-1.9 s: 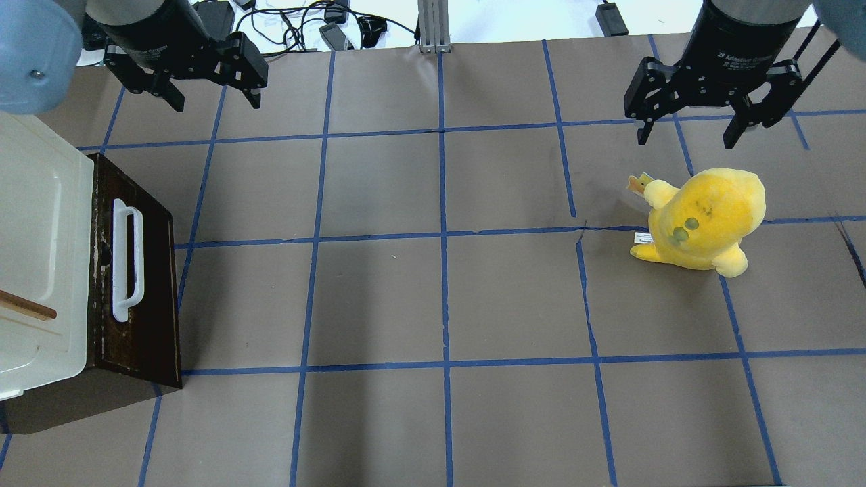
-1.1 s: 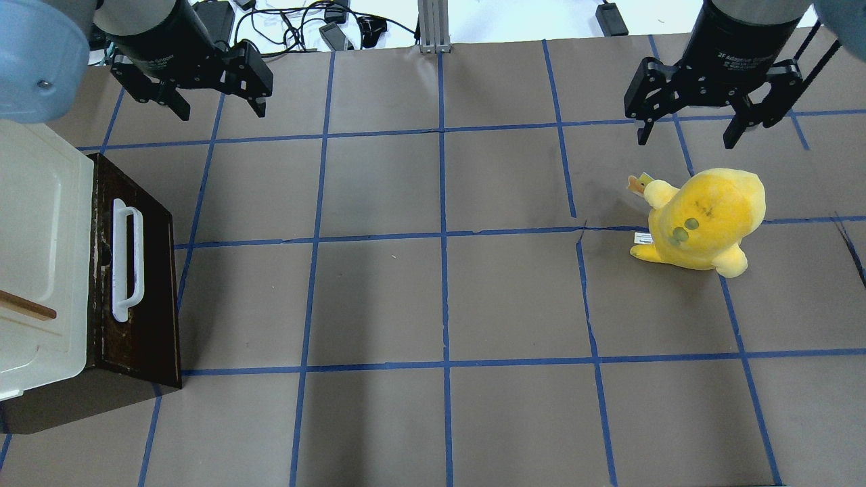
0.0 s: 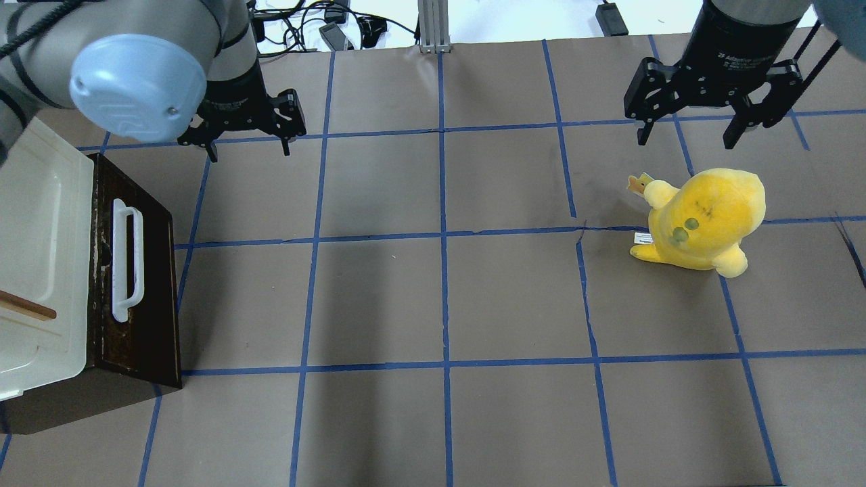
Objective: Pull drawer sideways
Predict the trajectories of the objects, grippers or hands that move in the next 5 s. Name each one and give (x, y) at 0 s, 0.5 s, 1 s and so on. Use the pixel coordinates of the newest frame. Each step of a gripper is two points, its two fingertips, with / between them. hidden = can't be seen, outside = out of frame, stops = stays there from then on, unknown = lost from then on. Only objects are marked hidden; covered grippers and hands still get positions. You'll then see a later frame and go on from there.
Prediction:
robot's left gripper: (217, 156)/(282, 149) (203, 196)/(262, 206) (173, 228)/(222, 253) (140, 230)/(185, 261) (126, 234)/(168, 262) (121, 226)/(158, 250) (120, 222)/(150, 243) (126, 229)/(138, 237) (128, 229)/(138, 235) (134, 227)/(143, 234) (138, 226)/(147, 232)

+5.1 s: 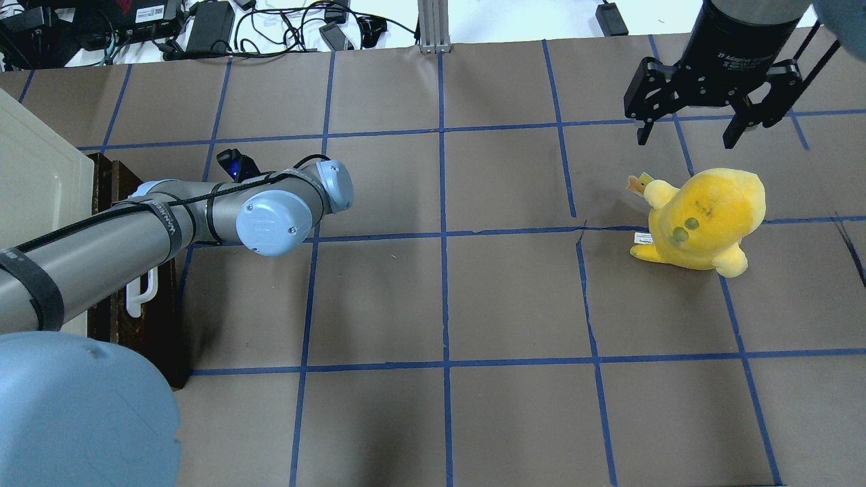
dark wooden drawer with white handle: (85, 271) (93, 269) (102, 267) (111, 266) (116, 265) (120, 265) (122, 264) (125, 260) (128, 260) (131, 261) (135, 259)
robot's left gripper: (141, 225)/(150, 232) (149, 223)/(158, 230) (159, 221)/(168, 227) (169, 219)/(177, 226) (173, 219)/(181, 225) (178, 219)/(186, 225) (180, 217)/(188, 223) (179, 205)/(188, 212) (183, 208)/(191, 215) (187, 207)/(195, 214) (190, 203)/(198, 210)

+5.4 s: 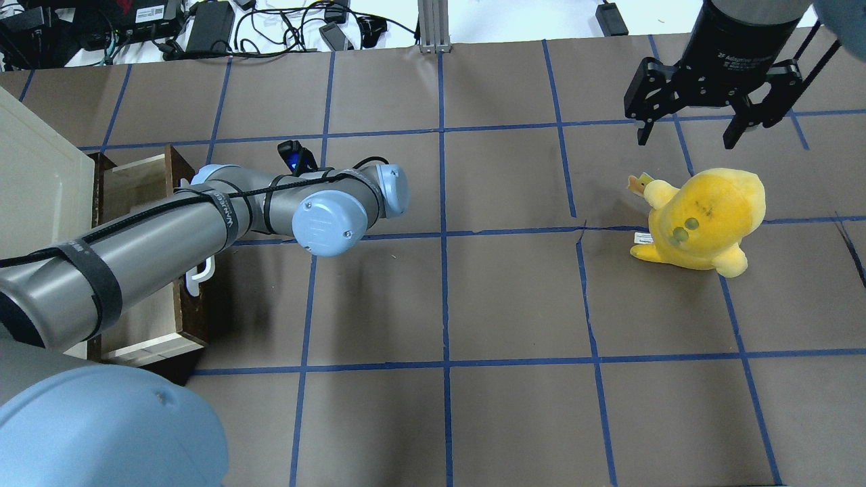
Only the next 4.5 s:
dark wooden drawer with white handle: (138, 258) (140, 258) (141, 258) (142, 258) (146, 258) (150, 258) stops
robot's left gripper: (195, 205)/(203, 212) (198, 205)/(205, 212) (198, 204)/(206, 211) (198, 205)/(205, 212) (185, 186)/(213, 210) (176, 164)/(228, 194) (166, 167)/(232, 185) (182, 172)/(254, 169) (190, 169)/(262, 164) (198, 160)/(268, 157)

